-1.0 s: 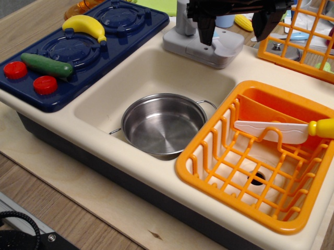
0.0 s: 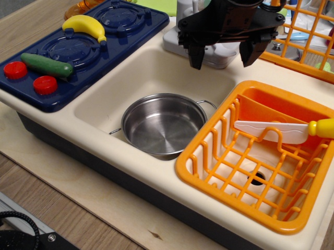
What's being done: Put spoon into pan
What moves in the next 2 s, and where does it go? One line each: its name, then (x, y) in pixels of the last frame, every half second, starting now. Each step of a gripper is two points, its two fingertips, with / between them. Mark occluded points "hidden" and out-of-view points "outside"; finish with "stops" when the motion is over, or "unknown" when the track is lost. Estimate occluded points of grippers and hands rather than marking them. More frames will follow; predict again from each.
white spoon with blue handle: (218, 46) (218, 47) (218, 53) (202, 59) (172, 72)
black robot gripper: (196, 68)/(246, 66) (196, 67)/(236, 65) (211, 81)/(238, 77) (191, 89)/(218, 86) (161, 103)/(192, 99)

